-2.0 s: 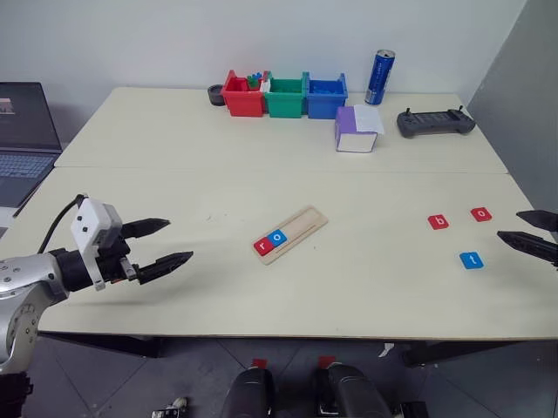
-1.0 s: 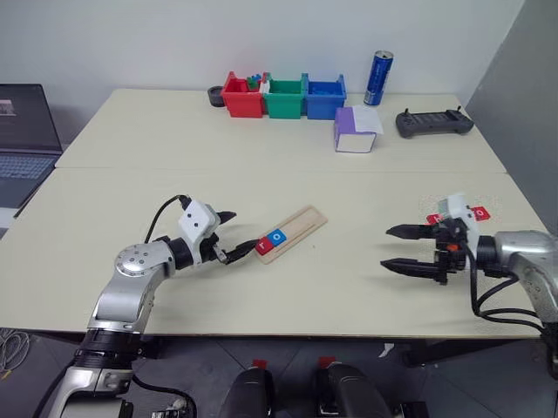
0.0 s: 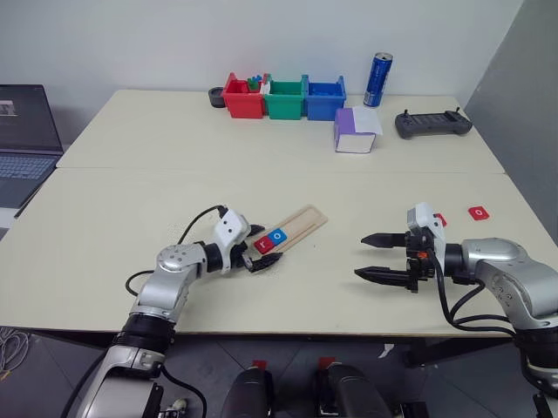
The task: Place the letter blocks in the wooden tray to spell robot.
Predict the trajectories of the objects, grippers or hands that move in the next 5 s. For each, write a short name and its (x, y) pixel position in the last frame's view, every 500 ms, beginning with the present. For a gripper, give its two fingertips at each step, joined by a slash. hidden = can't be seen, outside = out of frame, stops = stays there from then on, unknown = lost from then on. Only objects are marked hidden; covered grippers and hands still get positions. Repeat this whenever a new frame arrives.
wooden tray: (289, 234) (289, 234) (290, 236) (320, 251) (350, 263) (350, 267) stops
red letter r block: (264, 246) (264, 246) (263, 245) (289, 253) (317, 258) (317, 263) (316, 265) stops
blue letter o block: (277, 237) (277, 237) (277, 237) (306, 249) (336, 258) (335, 263) stops
left gripper: (266, 228)/(283, 253) (266, 229)/(283, 254) (265, 231)/(281, 255) (295, 240)/(304, 269) (326, 246)/(329, 278) (316, 243)/(319, 275) (290, 225)/(295, 261) (264, 207)/(271, 246) (247, 223)/(252, 265) (241, 233)/(245, 277) (239, 238)/(245, 280)
right gripper: (360, 240)/(354, 271) (359, 239)/(352, 269) (358, 236)/(352, 267) (393, 242)/(383, 273) (421, 255)/(409, 287) (430, 245)/(416, 271) (451, 225)/(432, 239) (472, 206)/(449, 207) (472, 215)/(445, 220) (463, 211)/(437, 216) (458, 211)/(433, 215)

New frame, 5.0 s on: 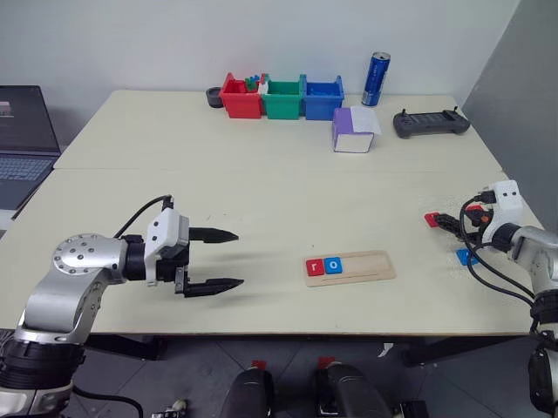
red letter b block: (434, 219) (434, 219) (434, 219) (434, 219) hidden (430, 221) (452, 239) (441, 254) (436, 264) stops
left gripper: (239, 238)/(245, 280) (238, 240)/(244, 283) (239, 240)/(245, 284) (239, 239)/(245, 283) (242, 228)/(251, 268) (250, 228)/(259, 268) (256, 242)/(262, 282) (260, 245)/(266, 285) (262, 248)/(268, 288) (262, 254)/(269, 294) (263, 259)/(269, 302)
right gripper: (458, 211)/(433, 215) (454, 209)/(429, 214) (446, 212)/(422, 218) (440, 211)/(426, 214) (437, 212)/(425, 216) (432, 214)/(418, 219) (449, 233)/(432, 237) (448, 241)/(421, 244) (463, 229)/(437, 240) (445, 239)/(445, 272) (434, 249)/(435, 274)

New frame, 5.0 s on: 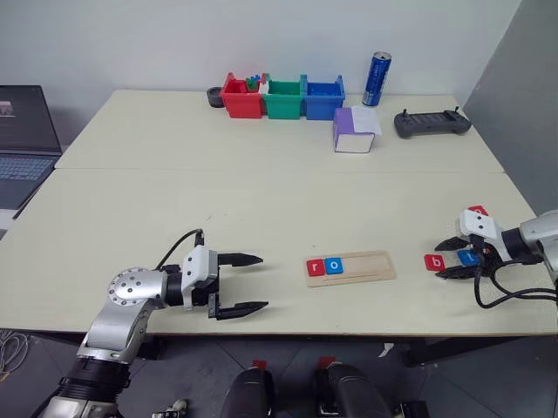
red letter b block: (434, 262) (414, 246) (362, 256) (356, 261) (353, 262) (351, 263) (350, 264) stops
right gripper: (434, 249)/(435, 274) (415, 237)/(417, 255) (362, 246)/(365, 265) (356, 253)/(359, 270) (353, 253)/(357, 271) (349, 254)/(353, 272) (348, 255)/(353, 272) (348, 255)/(352, 273) (346, 254)/(350, 272) (343, 246)/(351, 280) (408, 220)/(399, 243)

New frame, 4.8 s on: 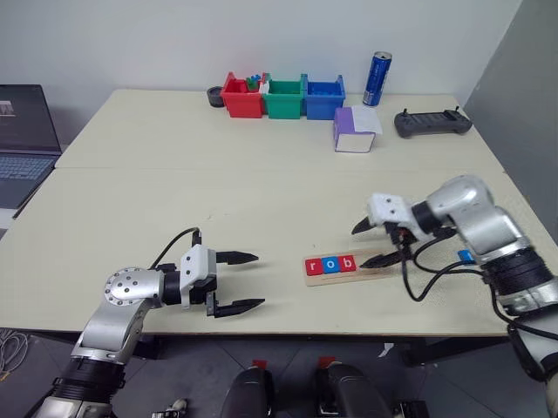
red letter o block: hidden hidden hidden (462, 207) (458, 206) (427, 226) (414, 248) (419, 254) stops
left gripper: (259, 258)/(265, 300) (262, 256)/(269, 298) (258, 257)/(265, 300) (254, 259)/(261, 302) (254, 255)/(259, 298) (262, 250)/(266, 292) (268, 249)/(270, 290) (267, 251)/(269, 291) (266, 252)/(269, 294) (262, 254)/(266, 296) (258, 254)/(263, 296)
right gripper: (351, 233)/(358, 266) (492, 201)/(459, 207) (482, 204)/(456, 209) (473, 206)/(453, 212) (465, 206)/(450, 212) (436, 227)/(421, 234) (424, 248)/(409, 255) (427, 245)/(416, 259) (425, 234)/(421, 258) (421, 230)/(424, 263) (417, 241)/(421, 267)

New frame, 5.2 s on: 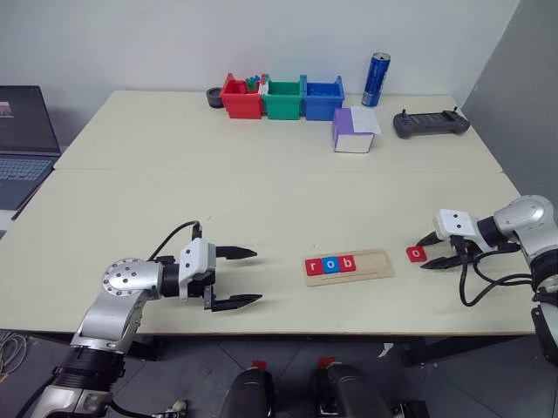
red letter o block: (416, 253) (382, 231) (368, 256) (365, 261) stops
right gripper: (416, 245)/(419, 266) (384, 221)/(387, 239) (368, 246)/(373, 264) (365, 252)/(370, 269) (363, 250)/(367, 268) (362, 248)/(370, 272) (361, 244)/(372, 279) (364, 233)/(371, 267) (364, 239)/(364, 243) (364, 245)/(364, 248) (364, 250)/(364, 253)

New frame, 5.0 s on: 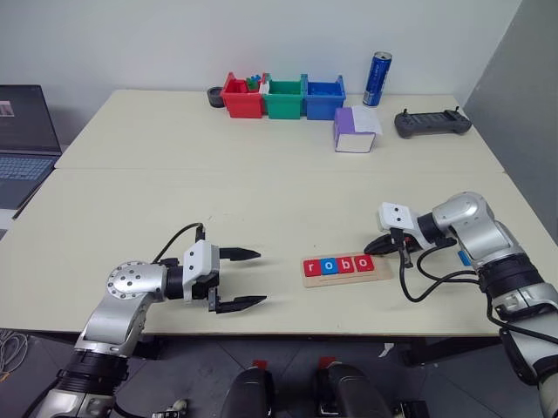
left gripper: (262, 255)/(268, 297) (262, 252)/(268, 294) (262, 252)/(268, 293) (262, 252)/(268, 294) (262, 253)/(267, 296) (262, 253)/(267, 295) (261, 253)/(266, 294) (270, 248)/(274, 289) stops
right gripper: (364, 250)/(364, 253) (369, 249)/(370, 253) (374, 255)/(375, 258) (371, 262)/(372, 265) (368, 262)/(369, 266) (375, 248)/(376, 252) (456, 224)/(437, 233) (494, 247)/(462, 251) (495, 251)/(460, 253) (488, 251)/(454, 253) (482, 252)/(451, 253)

